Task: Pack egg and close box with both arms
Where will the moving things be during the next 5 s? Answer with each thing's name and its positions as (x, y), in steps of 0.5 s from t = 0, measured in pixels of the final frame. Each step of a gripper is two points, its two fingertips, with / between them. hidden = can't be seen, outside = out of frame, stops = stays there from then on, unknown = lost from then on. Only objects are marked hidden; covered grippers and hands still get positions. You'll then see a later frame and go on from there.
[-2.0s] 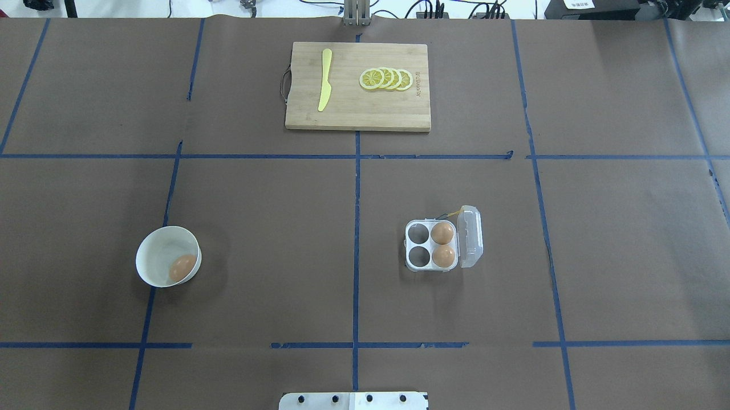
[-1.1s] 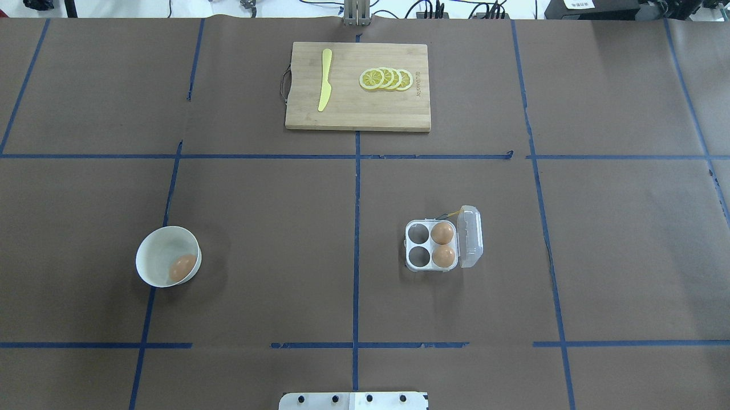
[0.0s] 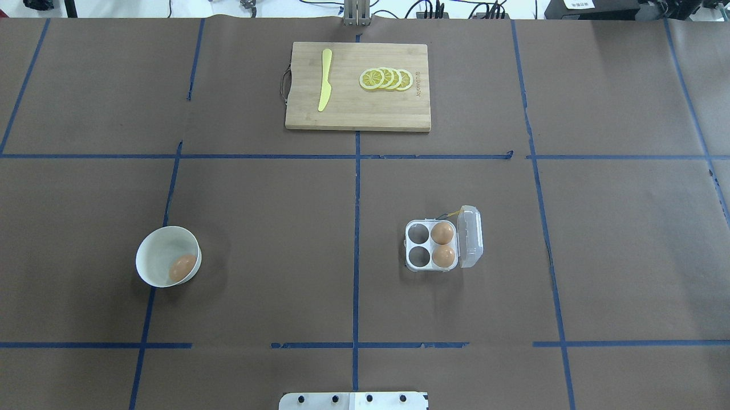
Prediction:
robot's left gripper: outside outside outside (59, 181)/(76, 205) (139, 203)/(154, 227) (160, 222)/(173, 244) (165, 238)/(178, 259) (166, 246)/(179, 265) (171, 252)/(184, 272) stops

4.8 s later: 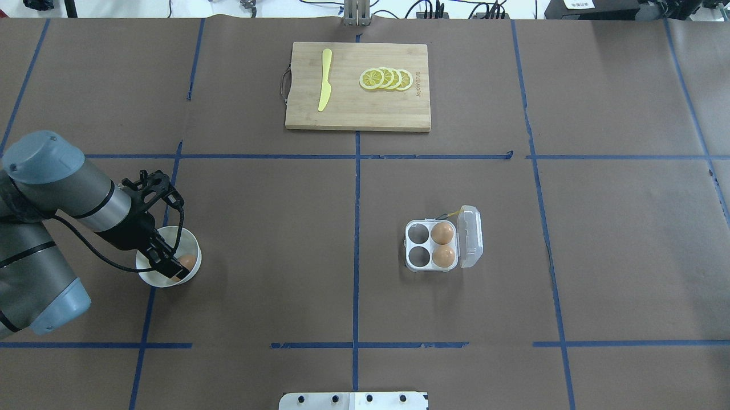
brown egg: (182, 268) (182, 268) (182, 268) (182, 268) (183, 263) (184, 258) (185, 255) (185, 253) (179, 239) (231, 226) (326, 239)
robot's left gripper: (173, 256)/(185, 275) (173, 256)/(185, 274) (173, 257)/(185, 275) (173, 255)/(185, 274) (172, 249)/(185, 267) (174, 251)/(186, 269) (176, 254)/(187, 269) (178, 252)/(188, 266) (171, 239)/(182, 254) (216, 220)/(230, 233) (323, 239)/(342, 247)

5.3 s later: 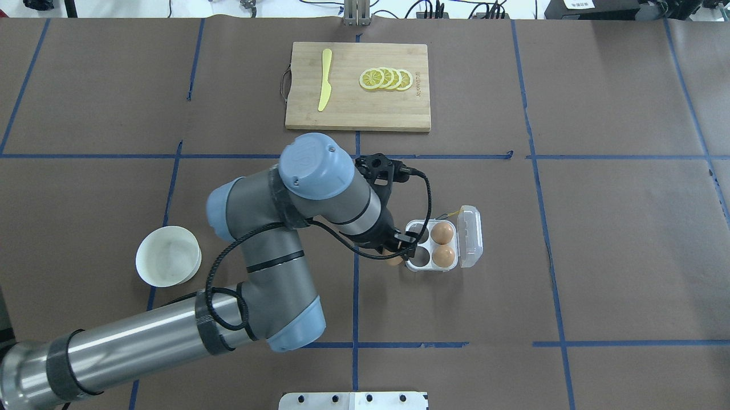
brown egg: (394, 254) (406, 255) (419, 256) stops
robot's left gripper: (382, 250)/(403, 255) (415, 249)/(437, 253) (415, 249)/(438, 253) (406, 241)/(445, 248) (378, 229)/(415, 238) (283, 189)/(317, 204) (175, 142)/(204, 165) (98, 114)/(125, 144) outside/(36, 127) outside outside
robot's right gripper: outside outside outside outside outside (634, 199)/(671, 204) (490, 209)/(527, 220) (386, 223)/(427, 240) (455, 170)/(497, 196) (628, 162)/(673, 181) outside

